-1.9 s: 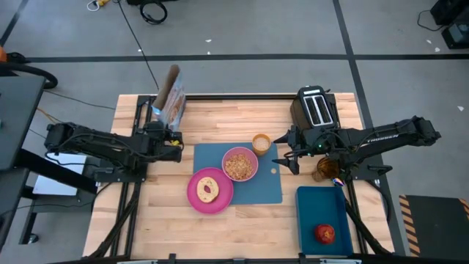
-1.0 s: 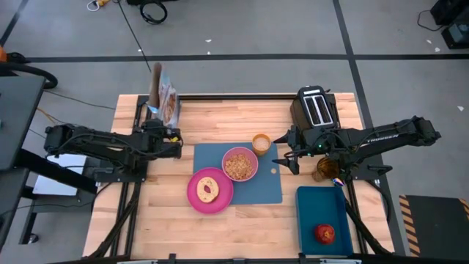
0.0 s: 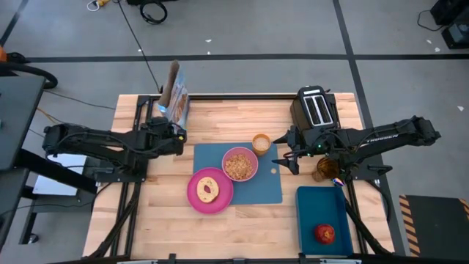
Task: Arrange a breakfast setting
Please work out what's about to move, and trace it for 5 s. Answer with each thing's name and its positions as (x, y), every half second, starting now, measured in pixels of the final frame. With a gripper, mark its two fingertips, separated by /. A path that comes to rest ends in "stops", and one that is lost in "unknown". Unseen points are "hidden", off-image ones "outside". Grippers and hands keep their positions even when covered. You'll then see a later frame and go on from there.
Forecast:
robot's left gripper: (172, 121)/(172, 121) (175, 124)/(176, 124) (170, 123)/(178, 124) (170, 124)/(179, 126) (167, 125)/(176, 128) (163, 137)/(170, 144) (186, 180)/(184, 192) (202, 188)/(202, 201) (203, 195)/(203, 208) (209, 204)/(209, 216) (209, 204)/(210, 217)
robot's right gripper: (272, 161)/(273, 143) (272, 161)/(273, 143) (272, 161)/(273, 143) (272, 161)/(273, 143) (272, 161)/(273, 143) (272, 162)/(273, 144) (273, 166)/(273, 148) (290, 211)/(291, 193) (327, 247)/(330, 227) (330, 246)/(332, 228) (330, 240)/(330, 233)

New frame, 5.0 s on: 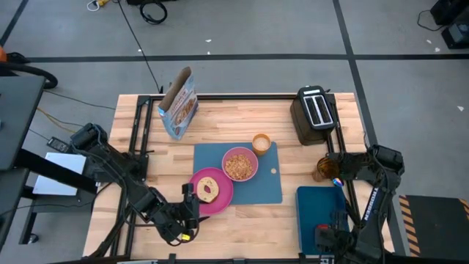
red apple: (325, 234) (325, 234) (325, 234) (323, 234) (324, 235) (296, 214) (264, 190) (236, 165) (215, 147) hidden hidden
robot's left gripper: (209, 204)/(210, 217) (209, 204)/(210, 217) (209, 204)/(210, 217) (209, 204)/(210, 217) (210, 204)/(210, 217) (206, 199)/(206, 212) (199, 196)/(199, 208) (188, 198)/(188, 211) (190, 190)/(191, 202) stops
robot's right gripper: (330, 239)/(330, 233) (332, 241)/(332, 235) (333, 241)/(333, 236) (330, 239)/(330, 234) (331, 238)/(331, 237) (321, 230)/(321, 229) (267, 189)/(267, 188) (227, 150)/(227, 149) (216, 146)/(216, 145) (213, 148)/(213, 147) (212, 151)/(211, 146)

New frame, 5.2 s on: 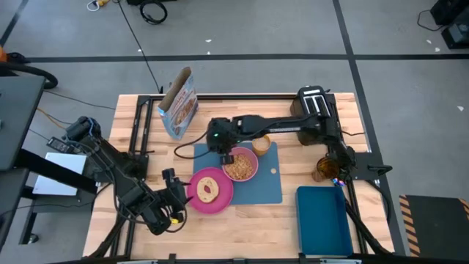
robot's left gripper: (191, 185)/(194, 197) (208, 161)/(212, 173) (219, 135)/(223, 145) (228, 119)/(234, 132) (228, 129)/(232, 142) (229, 132)/(232, 145) (229, 132)/(230, 145) (230, 134)/(228, 147) (233, 136)/(230, 149) (231, 137)/(228, 149) (229, 136)/(227, 149)
robot's right gripper: (215, 150)/(214, 144) (240, 142)/(239, 136) (244, 128)/(243, 118) (263, 124)/(264, 113) (268, 128)/(268, 117) (271, 136)/(272, 126) (271, 136)/(272, 126) (272, 137)/(273, 126) (271, 139)/(272, 129) stops

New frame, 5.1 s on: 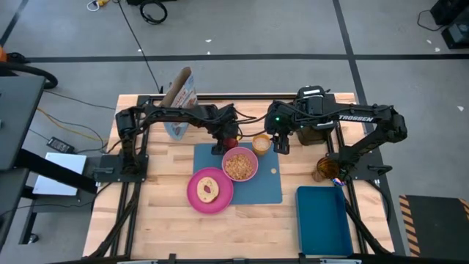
red apple: (229, 142) (229, 141) (226, 135) (221, 128) (207, 139) (197, 145) (200, 147) (203, 147) (206, 147) stops
robot's left gripper: (229, 136)/(227, 150) (231, 138)/(227, 151) (228, 125)/(227, 138) (222, 119)/(225, 133) (203, 133)/(209, 147) (193, 139)/(197, 152) (196, 142)/(201, 154) (200, 143)/(205, 154) (202, 143)/(208, 154) (202, 141)/(208, 153) (203, 139)/(210, 155)
robot's right gripper: (271, 141)/(272, 130) (271, 142)/(272, 132) (277, 138)/(279, 127) (282, 139)/(283, 127) (277, 146)/(277, 134) (267, 148)/(268, 137) (237, 157)/(238, 146) (215, 149)/(216, 141) (209, 148)/(210, 142) (207, 144)/(208, 143) (208, 144)/(208, 144)

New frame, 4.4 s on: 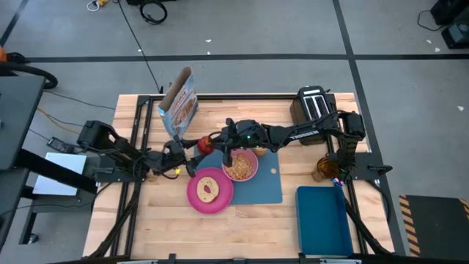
robot's left gripper: (202, 141)/(208, 153) (204, 139)/(210, 155) (199, 137)/(207, 154) (188, 129)/(197, 147) (188, 129)/(196, 147) (188, 129)/(196, 147) (189, 130)/(197, 147) (191, 135)/(197, 153) (193, 137)/(198, 156) (197, 148)/(197, 170) (197, 148)/(197, 169)
robot's right gripper: (208, 146)/(208, 142) (208, 144)/(208, 144) (209, 143)/(209, 143) (207, 148)/(207, 148) (209, 149)/(209, 149) (209, 149)/(209, 148) (209, 149)/(209, 144) (231, 161)/(231, 156) (295, 185)/(297, 180) (331, 195)/(331, 188) (333, 196)/(333, 189)

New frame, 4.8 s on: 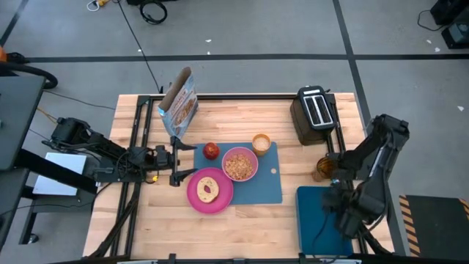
amber glass: (325, 169) (325, 169) (324, 168) (324, 168) (320, 172) (314, 174) (310, 174) (304, 175) (299, 175) (296, 174) (294, 172)
robot's right gripper: (334, 199)/(333, 192) (335, 192)/(333, 183) (343, 185)/(340, 175) (339, 181)/(338, 175) (335, 182)/(334, 176) (329, 179)/(329, 175) (326, 178)/(326, 174) (324, 173)/(324, 173) (317, 168)/(317, 168) (309, 155)/(309, 155) (309, 138)/(309, 137)

